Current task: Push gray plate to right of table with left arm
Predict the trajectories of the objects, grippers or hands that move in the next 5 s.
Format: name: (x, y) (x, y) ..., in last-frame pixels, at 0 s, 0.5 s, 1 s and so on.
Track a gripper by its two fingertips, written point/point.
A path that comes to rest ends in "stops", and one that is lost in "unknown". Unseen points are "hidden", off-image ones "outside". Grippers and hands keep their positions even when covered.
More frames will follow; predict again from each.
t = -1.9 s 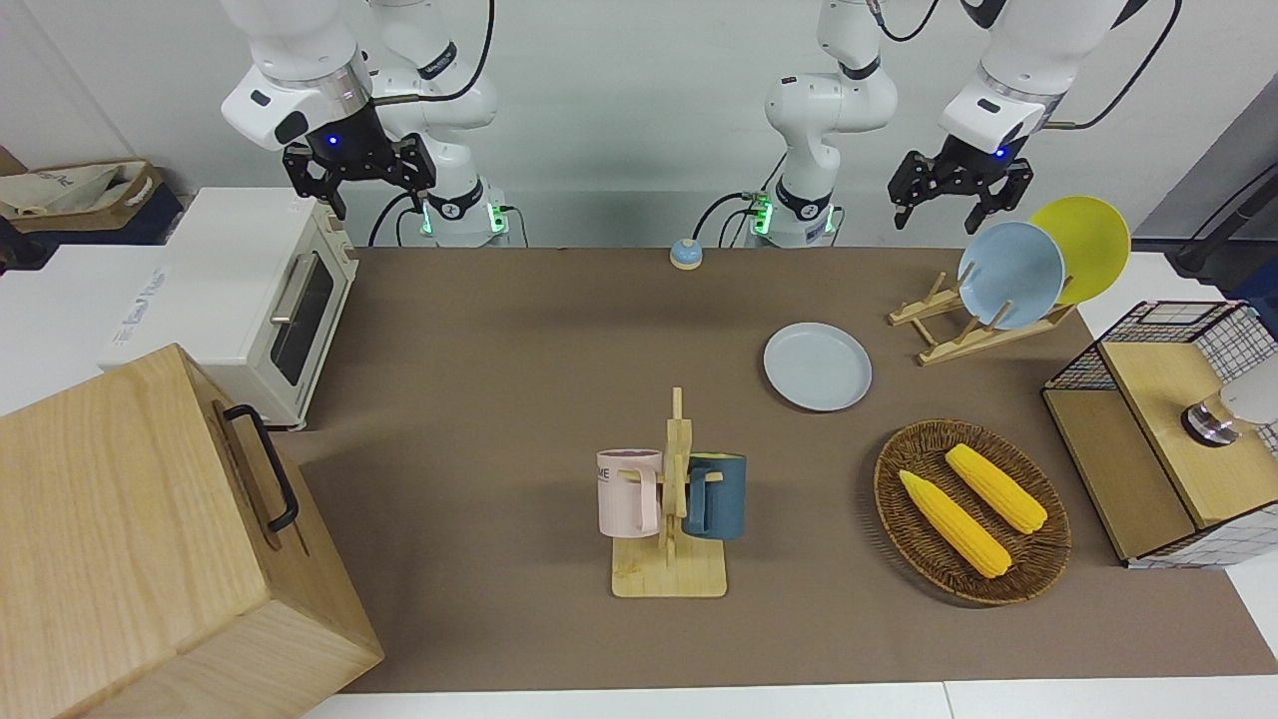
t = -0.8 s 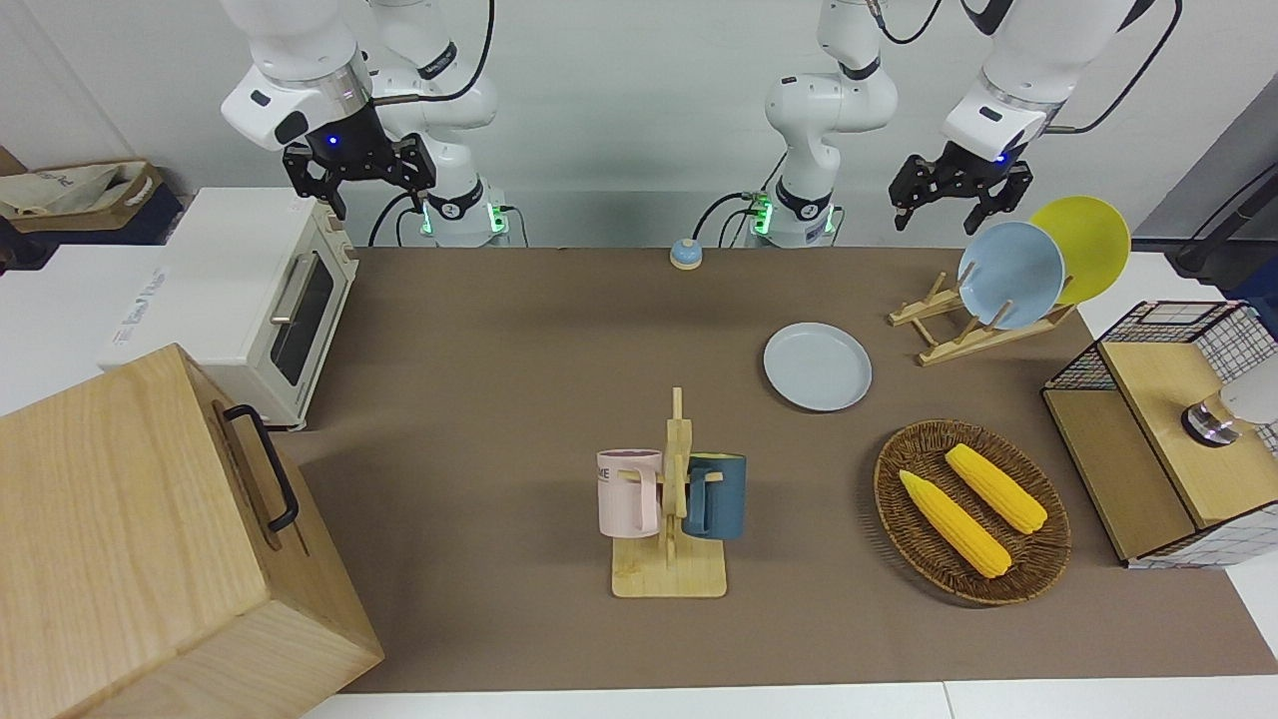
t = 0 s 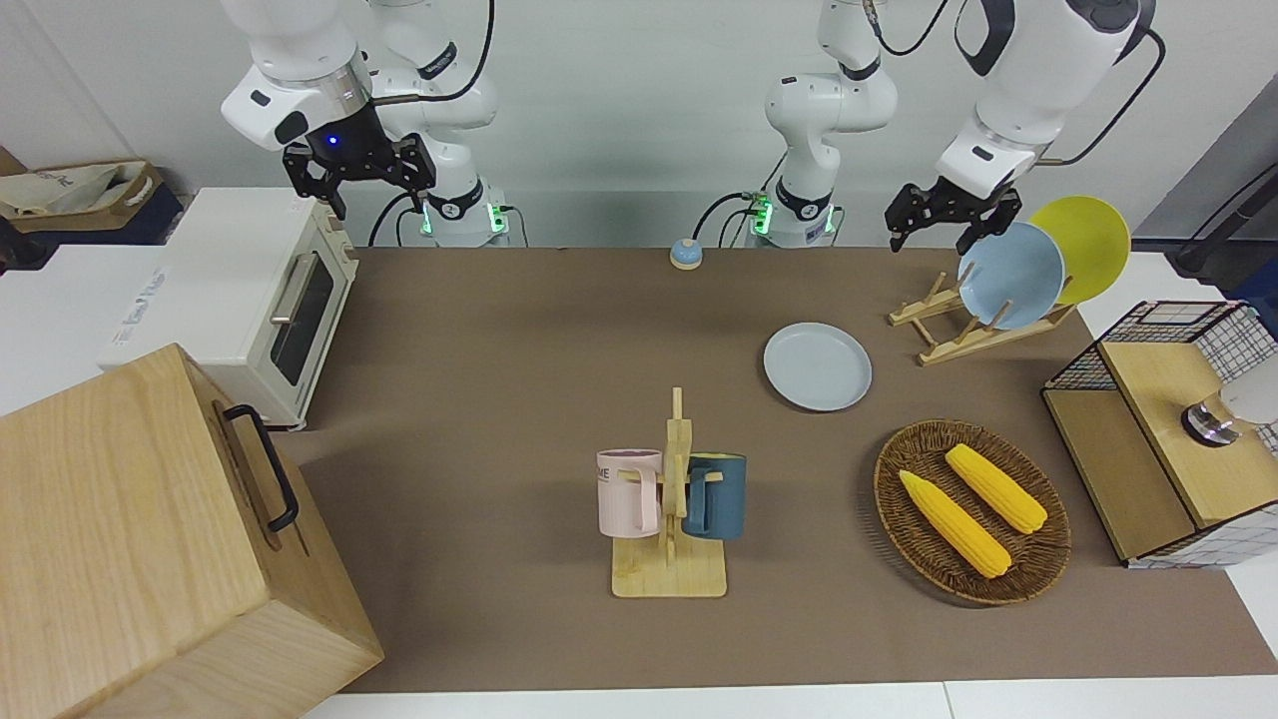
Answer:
robot's left gripper: (897, 246)/(959, 248) (894, 279)/(953, 280) (884, 303)/(940, 303) (872, 320)/(925, 319) (864, 333)/(914, 331) (855, 351)/(903, 350) (849, 363)/(897, 361) (856, 367)/(881, 366) (865, 367)/(865, 367) stops

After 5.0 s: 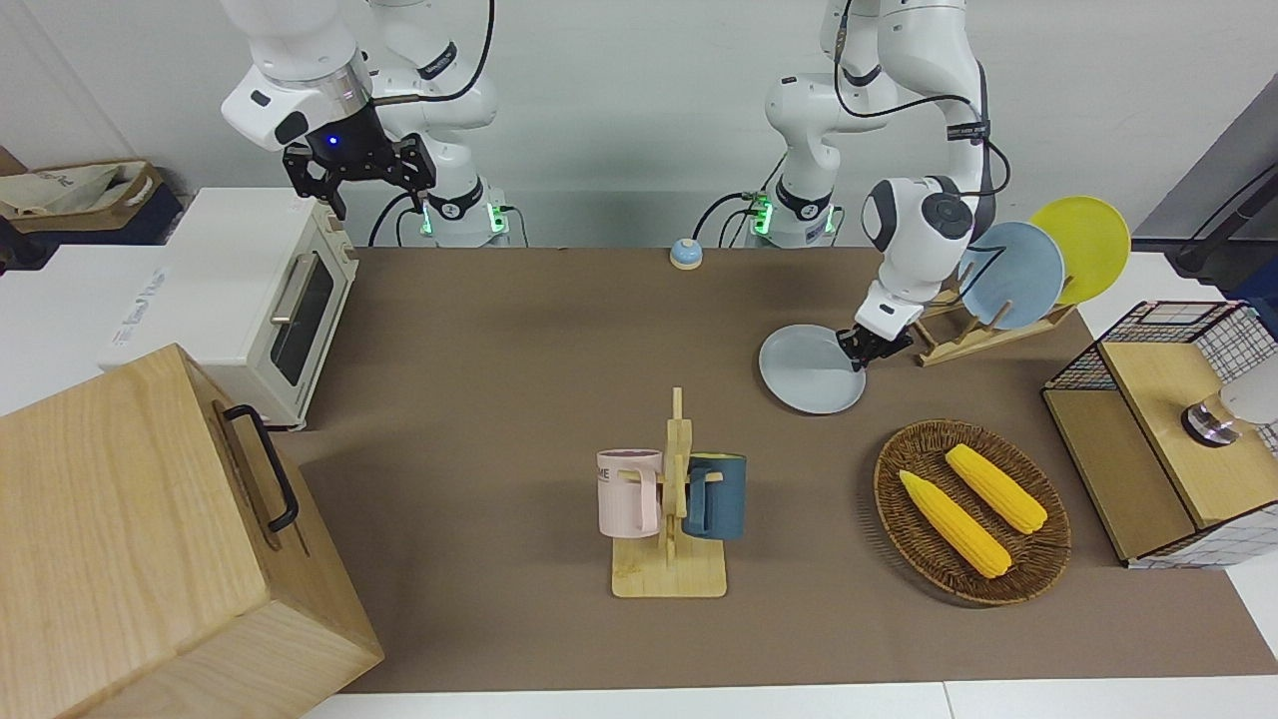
gray plate: (813, 369) (772, 369) (725, 364) (680, 361) (642, 365) (603, 370) (574, 375) (566, 375) stops
robot's left gripper: (858, 367)/(858, 367) (815, 365)/(815, 365) (766, 358)/(766, 358) (720, 353)/(720, 353) (682, 355)/(683, 355) (645, 359)/(646, 359) (618, 364)/(618, 364) (612, 365)/(615, 365) (596, 371)/(632, 359) (598, 363)/(643, 349) (639, 338)/(689, 327)

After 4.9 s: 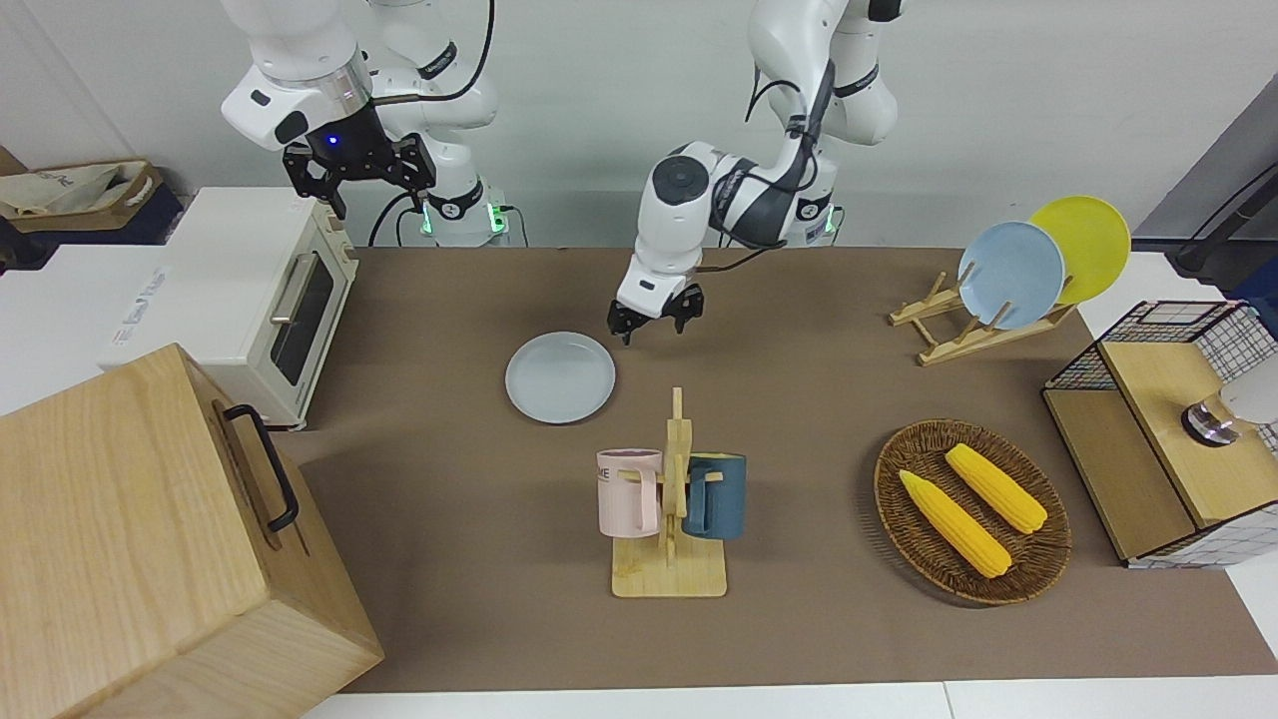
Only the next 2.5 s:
robot's left gripper: (630, 342)/(679, 331) (699, 304)/(752, 299) (771, 270)/(826, 271) (841, 257)/(902, 261) (914, 250)/(978, 253) (944, 243)/(1009, 249)

